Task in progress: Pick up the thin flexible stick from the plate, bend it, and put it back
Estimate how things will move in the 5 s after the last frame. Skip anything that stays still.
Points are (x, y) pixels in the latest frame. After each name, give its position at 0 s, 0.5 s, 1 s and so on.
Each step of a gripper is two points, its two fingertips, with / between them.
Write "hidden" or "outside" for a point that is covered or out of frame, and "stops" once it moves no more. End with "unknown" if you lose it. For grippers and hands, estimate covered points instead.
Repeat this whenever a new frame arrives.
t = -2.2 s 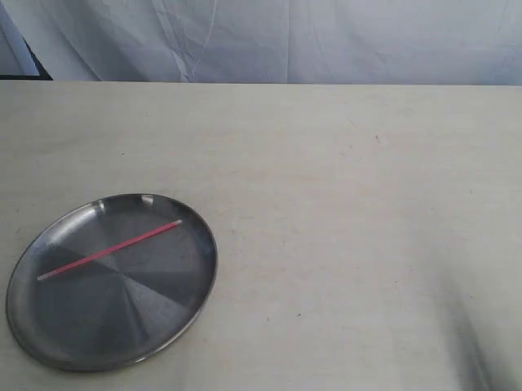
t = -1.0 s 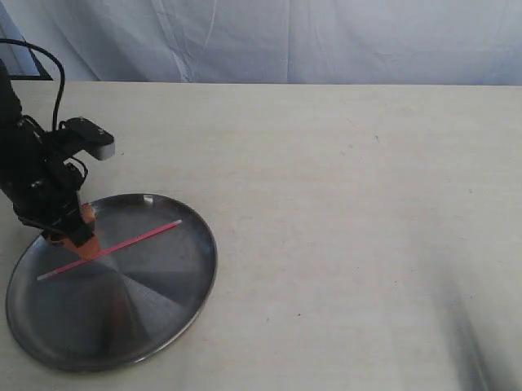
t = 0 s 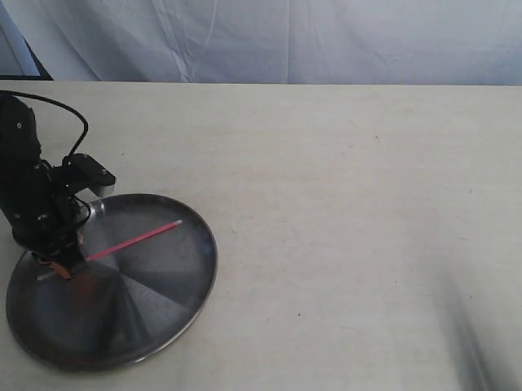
thin pink flexible stick: (109, 250) (106, 246) (136, 216) (165, 185) (189, 158) (224, 161) (246, 163) (249, 158) (252, 155) (249, 154) (246, 154)
robot's left gripper: (61, 269)/(68, 278) (66, 273)/(68, 275) (67, 263)/(69, 264) (134, 228)/(136, 230) (166, 212)/(167, 214) (203, 230)/(204, 232) (212, 230)/(213, 232) (226, 219)/(227, 221) (226, 218)/(227, 220) (225, 220)/(226, 223) (211, 226)/(216, 239)
robot's right gripper: outside outside outside outside outside outside outside (306, 57)/(338, 82) (246, 67)/(274, 83) (255, 79)/(256, 80) (248, 78)/(249, 79)

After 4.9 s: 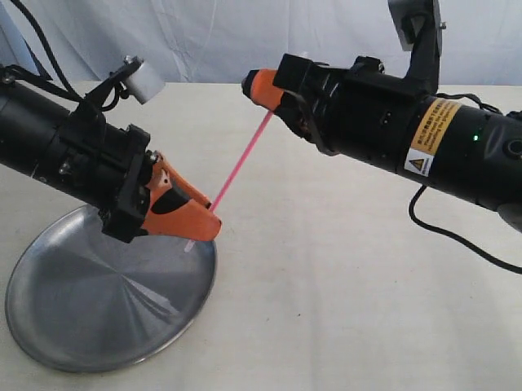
thin pink flexible stick: (246, 154) (245, 157) (252, 161) (264, 161) (279, 162) (281, 162) (283, 146) (281, 133) (265, 143) (249, 173) (245, 215)
robot's left gripper: (214, 220)/(221, 240) (214, 238)/(215, 241) (221, 243)/(221, 247) (236, 235)/(236, 239) (262, 227)/(261, 232) (274, 207)/(274, 213) (281, 170)/(282, 175) (269, 121)/(271, 125) (262, 113)/(264, 116) (260, 146)/(261, 150) (253, 192)/(254, 196)
robot's right gripper: (248, 78)/(249, 79) (247, 85)/(248, 85) (251, 94)/(252, 95) (264, 104)/(265, 105) (271, 114)/(272, 114) (270, 132)/(271, 132) (272, 139)/(273, 139) (268, 146)/(270, 146) (247, 156)/(248, 156) (219, 191)/(220, 190) (218, 242)/(219, 240)

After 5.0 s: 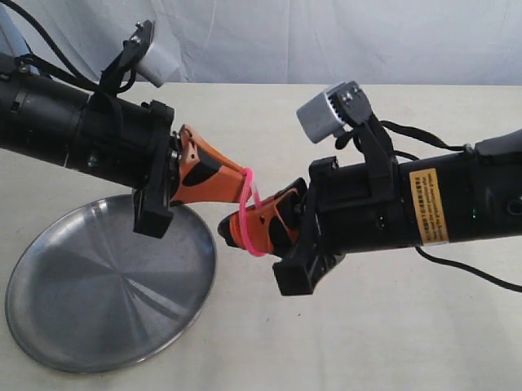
thin pink flexible stick: (245, 213) (242, 240) (242, 248) (244, 252) (245, 260) (246, 264) (248, 267) (250, 271) (236, 228) (239, 204) (245, 196)
robot's left gripper: (254, 190)/(255, 193) (250, 220)/(251, 223) (247, 231)/(248, 234) (246, 235)/(247, 239) (243, 249)/(244, 252) (254, 271)/(255, 273) (257, 273)/(258, 274) (262, 264)/(262, 266) (275, 229)/(276, 230) (274, 203)/(275, 205) (261, 185)/(263, 187)
robot's right gripper: (218, 239)/(219, 238) (214, 262)/(215, 261) (214, 266)/(214, 264) (216, 271)/(216, 268) (218, 276)/(217, 274) (226, 294)/(225, 291) (229, 296)/(229, 294) (220, 286)/(220, 283) (201, 234)/(202, 232) (212, 207)/(213, 206) (237, 206)/(238, 207)

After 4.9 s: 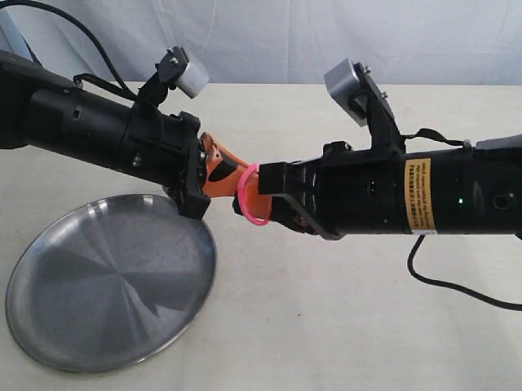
thin pink flexible stick: (244, 195) (250, 204) (249, 223) (263, 226) (205, 227) (135, 262) (141, 302) stops
robot's left gripper: (263, 185)/(265, 188) (258, 186)/(259, 189) (241, 202)/(248, 213) (158, 214)/(173, 252) (35, 124)/(55, 140) (1, 100)/(1, 100) (0, 100)/(1, 100) outside outside outside outside
robot's right gripper: (232, 203)/(233, 203) (245, 210)/(246, 210) (250, 215)/(251, 215) (276, 197)/(277, 197) (235, 196)/(236, 196) (132, 228)/(133, 227) (131, 223)/(171, 215) (177, 114)/(179, 114) (318, 141)/(318, 141) (303, 209)/(303, 209) outside

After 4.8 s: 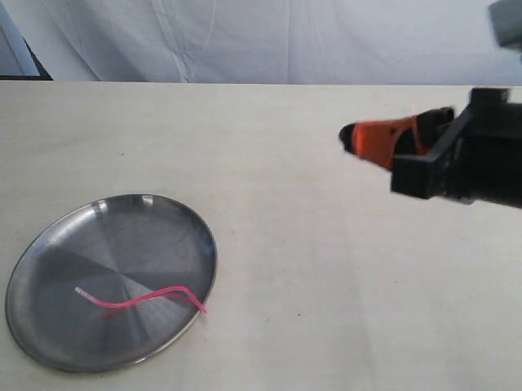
robot's right gripper: (357, 121)/(357, 121) outside outside outside stops

